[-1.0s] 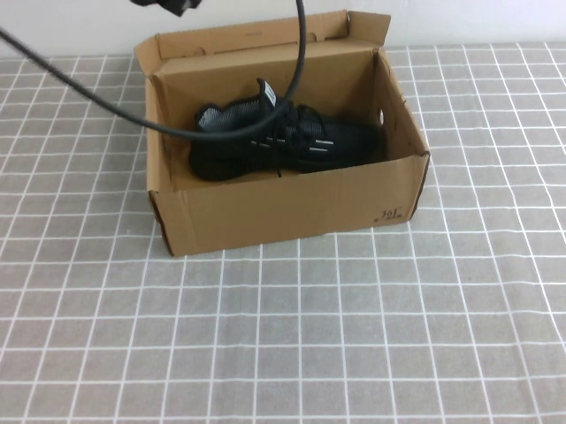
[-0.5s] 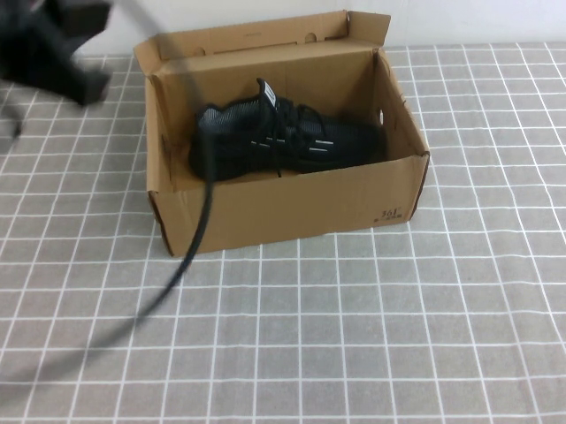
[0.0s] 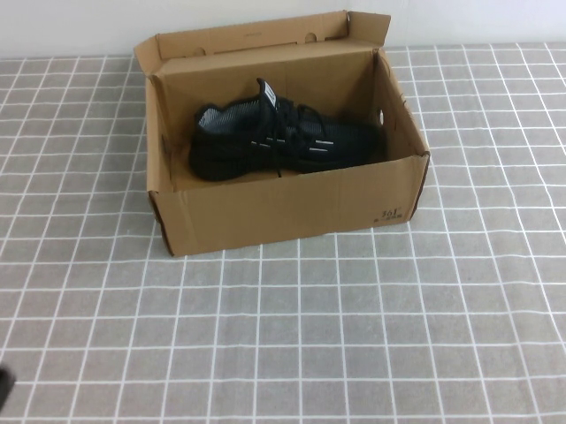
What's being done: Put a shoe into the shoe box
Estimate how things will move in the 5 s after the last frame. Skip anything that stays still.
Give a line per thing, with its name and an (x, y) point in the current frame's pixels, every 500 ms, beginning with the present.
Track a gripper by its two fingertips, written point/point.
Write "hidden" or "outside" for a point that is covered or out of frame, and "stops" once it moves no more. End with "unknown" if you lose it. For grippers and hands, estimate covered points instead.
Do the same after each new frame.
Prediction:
robot's left gripper: outside (34, 350)/(34, 350) (78, 398)/(78, 399) (79, 400)/(79, 400) (79, 400)/(79, 400) (79, 400)/(79, 400) (79, 400)/(79, 400) (79, 400)/(79, 400) (79, 400)/(79, 400) (79, 400)/(79, 400) (33, 359)/(33, 359)

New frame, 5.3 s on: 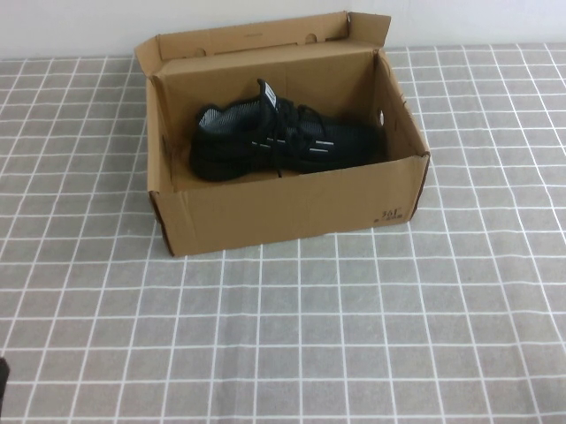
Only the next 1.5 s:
robot's left gripper: (2, 365)/(3, 365) (10, 403)/(10, 403) stops

